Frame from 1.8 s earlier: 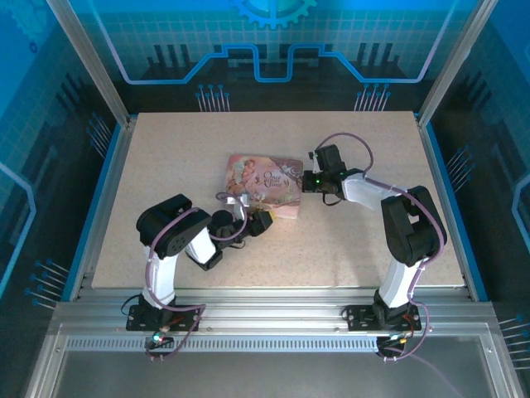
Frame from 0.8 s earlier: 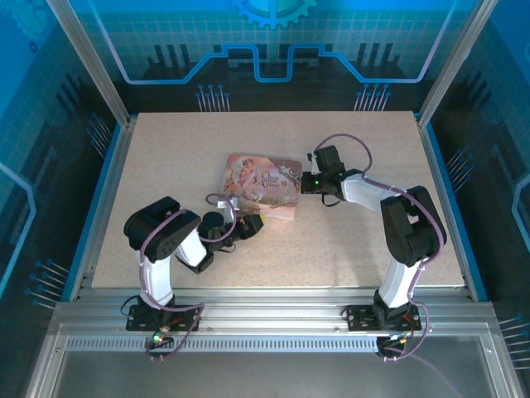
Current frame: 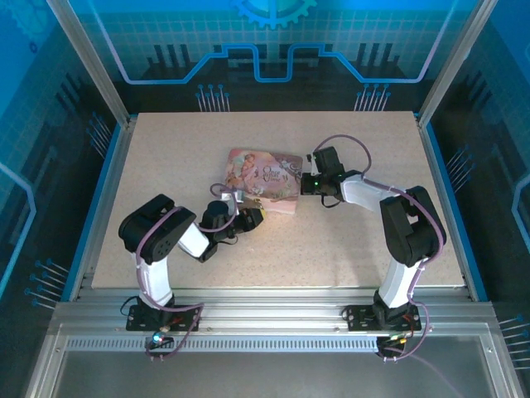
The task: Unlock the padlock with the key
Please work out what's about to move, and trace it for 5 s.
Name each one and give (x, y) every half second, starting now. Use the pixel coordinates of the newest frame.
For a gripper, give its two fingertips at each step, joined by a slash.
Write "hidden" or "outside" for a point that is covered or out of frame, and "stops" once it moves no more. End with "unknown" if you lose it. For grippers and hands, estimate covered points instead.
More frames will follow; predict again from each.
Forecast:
robot's right gripper: (304, 184)/(304, 184) (304, 185)/(304, 185) (302, 186)/(303, 186) (302, 186)/(303, 186) (301, 186)/(302, 186) (300, 187)/(301, 187) (300, 187)/(301, 187) (300, 187)/(300, 187) (299, 183)/(299, 183) (294, 169)/(295, 169) (299, 173)/(299, 173)

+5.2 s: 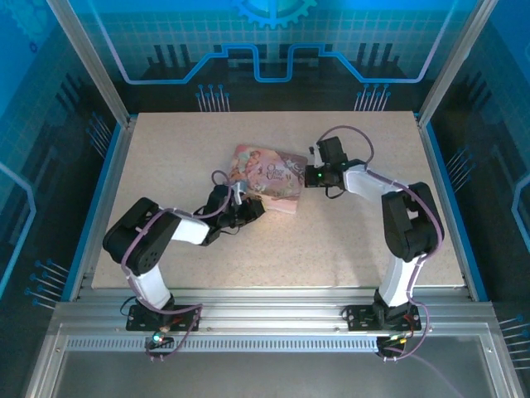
pink illustrated tin box: (267, 178) (270, 182) (273, 181) (275, 177) (275, 176) (275, 175) stops
small padlock: (259, 201) (266, 204) (272, 202) (277, 198) (278, 197) (278, 196) stops
small silver key with ring: hidden (272, 217) (277, 214) (282, 209) (283, 207) (284, 206) stops
robot's left gripper: (263, 209)/(265, 208) (271, 215)/(273, 214) (276, 211)/(277, 210) (281, 207)/(282, 206) (282, 206)/(283, 205) (282, 204)/(284, 203) (284, 202)/(285, 201) stops
robot's right gripper: (307, 178)/(308, 178) (317, 179)/(318, 179) (317, 186)/(317, 186) (313, 192)/(313, 192) (312, 205)/(312, 205) (308, 202)/(308, 203) (307, 192)/(307, 192) (296, 210)/(296, 210) (290, 211)/(290, 211) stops

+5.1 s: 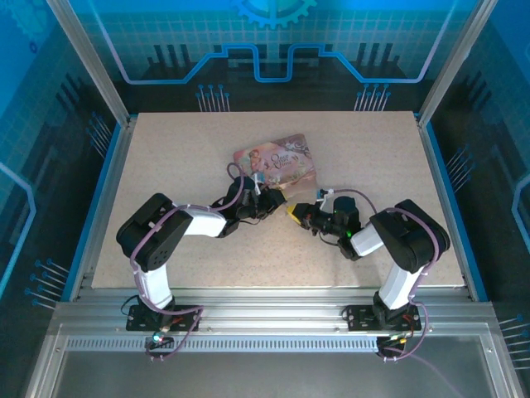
pink illustrated tin box: (275, 171) (272, 167) (269, 166) (265, 164) (262, 162) (263, 163) (267, 168) (268, 171) stops
small padlock: (281, 192) (278, 191) (276, 189) (274, 188) (270, 186) (270, 187) (272, 194) (272, 200) stops
small silver key with ring: (286, 203) (283, 201) (281, 198) (279, 196) (275, 193) (275, 194) (276, 202) (276, 208) (276, 212) (275, 212) hidden
robot's left gripper: (285, 200)/(286, 198) (282, 197)/(283, 196) (279, 193)/(281, 192) (278, 194)/(279, 192) (274, 191)/(275, 189) (274, 192)/(276, 191) (277, 200)/(278, 198) (276, 203)/(277, 202) stops
robot's right gripper: (289, 209)/(289, 210) (285, 207)/(285, 207) (281, 203)/(281, 204) (281, 202)/(281, 202) (276, 196)/(276, 196) (276, 195)/(275, 198) (291, 203)/(292, 208) (292, 206)/(296, 209) (288, 216)/(296, 216) (278, 213)/(287, 211) (275, 211)/(283, 209)

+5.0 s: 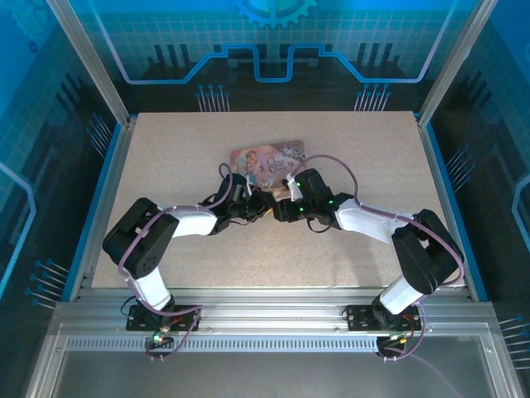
robot's right gripper: (275, 211)/(283, 209) (276, 214)/(284, 212) (274, 214)/(283, 212) (273, 212)/(280, 209) (275, 210)/(277, 209) (275, 212)/(275, 212) (272, 219)/(273, 219) (272, 219)/(273, 219) (274, 218)/(282, 216) (276, 220)/(283, 218) (271, 218)/(278, 216)

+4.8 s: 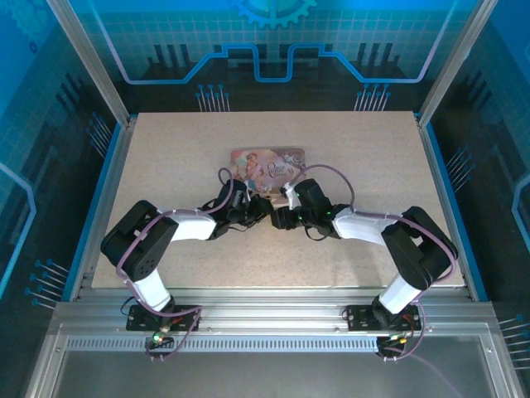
robot's left gripper: (272, 210)/(274, 209) (273, 210)/(274, 208) (271, 209)/(273, 208) (261, 216)/(267, 210) (255, 216)/(262, 210) (244, 224)/(261, 211) (233, 231)/(253, 220) (229, 239)/(249, 228) stops

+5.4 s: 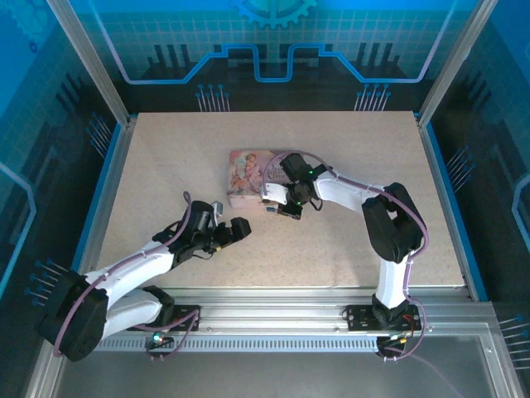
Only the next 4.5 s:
small padlock: (269, 206) (261, 208) (263, 207) (289, 196) hidden hidden hidden (340, 199) stops
robot's left gripper: (228, 239)/(249, 229) (228, 240)/(249, 230) (227, 240)/(248, 230) (227, 241)/(247, 231) (228, 236)/(249, 227) (227, 229)/(248, 220) (226, 229)/(247, 220) (223, 230)/(245, 220) (201, 205)/(226, 196) (159, 188)/(189, 182)
robot's right gripper: (280, 211)/(280, 211) (270, 214)/(270, 213) (274, 214)/(274, 213) (291, 205)/(291, 204) (324, 186)/(324, 186) (343, 200)/(343, 200) (343, 202)/(347, 200) (347, 196)/(356, 192) (339, 189)/(369, 183) (353, 184)/(383, 185)

